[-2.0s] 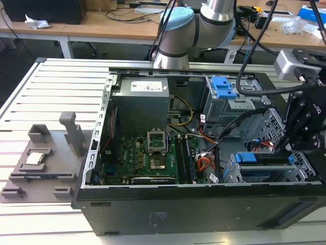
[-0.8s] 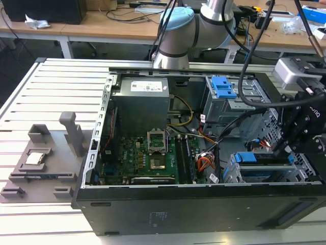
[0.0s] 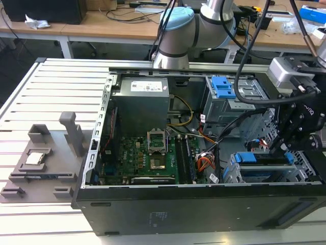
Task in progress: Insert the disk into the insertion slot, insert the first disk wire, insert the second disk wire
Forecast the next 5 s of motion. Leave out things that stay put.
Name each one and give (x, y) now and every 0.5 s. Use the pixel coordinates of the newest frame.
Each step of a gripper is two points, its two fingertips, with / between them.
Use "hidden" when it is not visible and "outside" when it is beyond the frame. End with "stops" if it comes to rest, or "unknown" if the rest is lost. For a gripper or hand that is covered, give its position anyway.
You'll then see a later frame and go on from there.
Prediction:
gripper: (277, 148)/(279, 151) (277, 148)/(279, 151) (277, 150)/(278, 152) (277, 150)/(278, 153) (277, 150)/(278, 153) (279, 145)/(282, 151) (281, 142)/(284, 148) (283, 144)/(283, 145) (283, 144)/(283, 144) stops

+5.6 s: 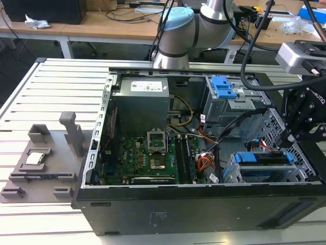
gripper: (285, 142)/(285, 142) (285, 142)/(285, 142) (282, 138)/(287, 146) (270, 134)/(274, 142) (260, 136)/(264, 144) (253, 138)/(257, 146) (254, 141)/(258, 148) (255, 144)/(256, 145) (261, 143)/(262, 145) (263, 148)/(265, 150) (264, 148)/(265, 150)

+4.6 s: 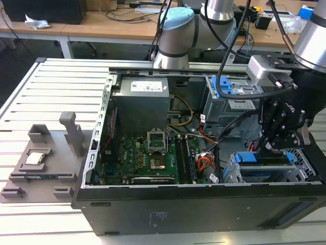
gripper: (263, 147)/(264, 149) (264, 149)/(265, 151) (265, 149)/(266, 151) (267, 149)/(268, 151) (267, 149)/(268, 151) (267, 148)/(268, 150) (267, 148)/(268, 150) (267, 148)/(268, 150) (266, 150)/(267, 152) (266, 151)/(267, 153) (270, 142)/(273, 147)

